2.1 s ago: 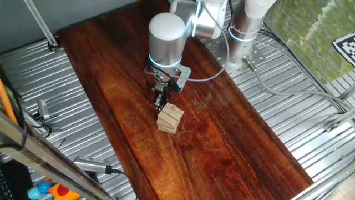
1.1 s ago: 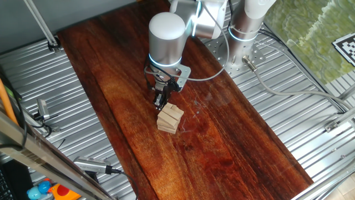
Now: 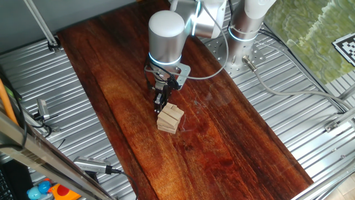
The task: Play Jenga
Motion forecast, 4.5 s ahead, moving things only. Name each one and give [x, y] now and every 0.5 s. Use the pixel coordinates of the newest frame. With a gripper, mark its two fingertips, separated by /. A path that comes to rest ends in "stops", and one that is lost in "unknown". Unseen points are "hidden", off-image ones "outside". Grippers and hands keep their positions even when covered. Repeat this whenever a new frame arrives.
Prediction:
gripper: [165, 103]/[161, 110] [166, 100]/[160, 112] [167, 99]/[159, 113] [166, 98]/[159, 112] [166, 97]/[158, 110] [165, 97]/[155, 110] [165, 95]/[155, 108] [165, 94]/[154, 106] stops

